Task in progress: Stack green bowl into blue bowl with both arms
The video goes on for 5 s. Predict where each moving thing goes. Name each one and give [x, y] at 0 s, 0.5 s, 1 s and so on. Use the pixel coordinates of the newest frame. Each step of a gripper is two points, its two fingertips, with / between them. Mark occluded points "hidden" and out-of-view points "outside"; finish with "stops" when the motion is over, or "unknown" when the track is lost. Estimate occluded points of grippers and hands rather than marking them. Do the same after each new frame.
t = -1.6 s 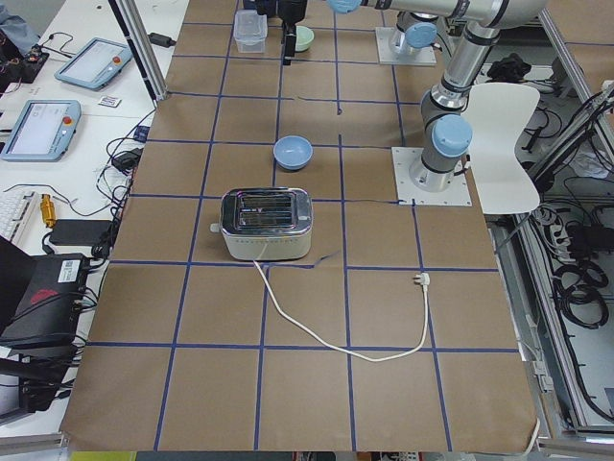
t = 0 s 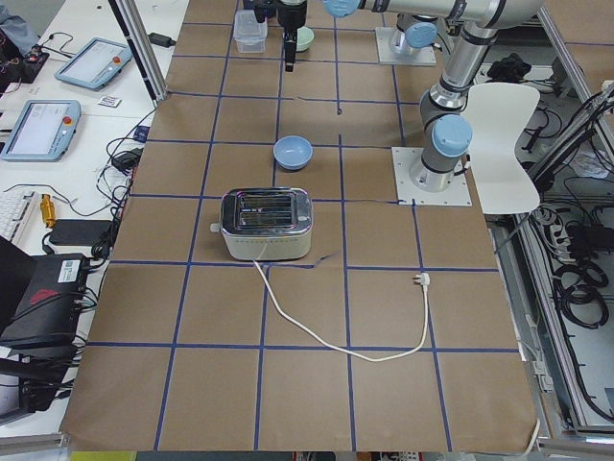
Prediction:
blue bowl: [293, 153] [293, 153] [293, 153] [293, 153] [293, 153] [293, 153] [293, 153] [293, 153] [293, 153] [290, 143] [284, 125]
right gripper: [289, 71]/[290, 66] [289, 71]/[290, 67] [290, 72]/[291, 67] [289, 73]/[290, 68] [288, 75]/[289, 70] [285, 87]/[285, 82] [280, 111]/[280, 106] [278, 135]/[277, 129] [283, 162]/[282, 154] [285, 164]/[284, 157] [282, 143]/[282, 138]
left gripper: outside outside outside outside outside outside outside outside [296, 34]/[296, 29] [296, 38]/[296, 33] [296, 47]/[296, 41]

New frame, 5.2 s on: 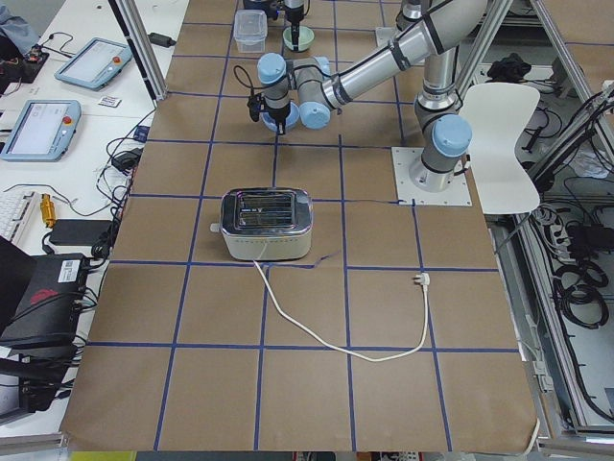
blue bowl: [281, 116] [285, 105] [289, 93] stops
green bowl: [298, 38] [300, 38] [302, 38] [298, 31] [293, 22] [289, 35] [286, 55] [286, 69] [287, 77] [289, 85] [289, 87]
right gripper: [281, 134]/[281, 130] [286, 120]/[286, 116] [291, 106]/[290, 102] [283, 106]/[282, 102] [269, 111]/[270, 106] [270, 99]/[271, 93] [275, 80]/[276, 75] [280, 71]/[280, 66] [283, 72]/[283, 67] stops
left gripper: [296, 51]/[296, 45] [297, 50]/[297, 45] [299, 48]/[299, 44] [294, 41]/[294, 37] [286, 30]/[286, 26] [281, 45]/[281, 41] [278, 67]/[278, 63] [277, 81]/[277, 77] [277, 86]/[278, 82] [278, 91]/[279, 88] [267, 74]/[268, 70]

